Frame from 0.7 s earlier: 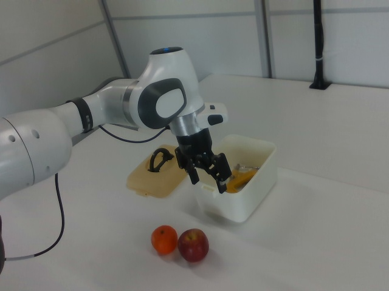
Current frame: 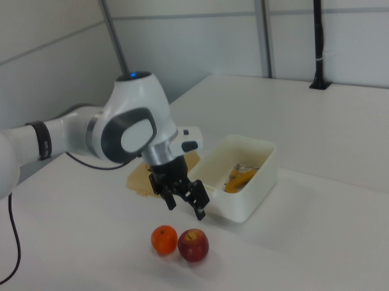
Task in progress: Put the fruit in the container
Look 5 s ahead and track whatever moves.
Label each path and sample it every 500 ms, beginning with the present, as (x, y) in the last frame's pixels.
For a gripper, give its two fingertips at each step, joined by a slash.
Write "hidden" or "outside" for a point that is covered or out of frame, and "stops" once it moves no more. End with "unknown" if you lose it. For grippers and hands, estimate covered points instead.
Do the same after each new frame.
red apple: (193, 245) (193, 245) (193, 245) (197, 215) (202, 186) (218, 171) (230, 182) (236, 193) stops
orange: (164, 239) (164, 239) (164, 239) (164, 239) (164, 239) (164, 239) (164, 239) (164, 239) (164, 239) (164, 239) (168, 229)
gripper: (202, 217)/(175, 208) (198, 231)/(172, 224) (203, 244)/(177, 237) (206, 249)/(182, 245) (212, 201)/(189, 194) (231, 173)/(209, 164) (235, 173)/(212, 162) (200, 200)/(175, 190) (172, 230)/(147, 224) (175, 247)/(150, 244) (178, 240)/(154, 238)

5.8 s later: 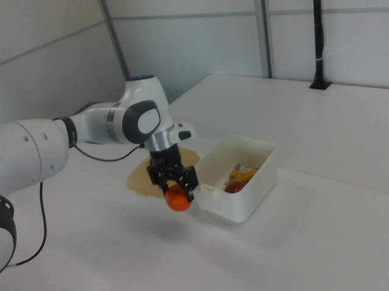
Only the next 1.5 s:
orange: (178, 198) (201, 183) (213, 179) (211, 190)
gripper: (190, 202)/(169, 199) (219, 173)/(199, 167) (227, 174)/(204, 165) (226, 181)/(200, 172)

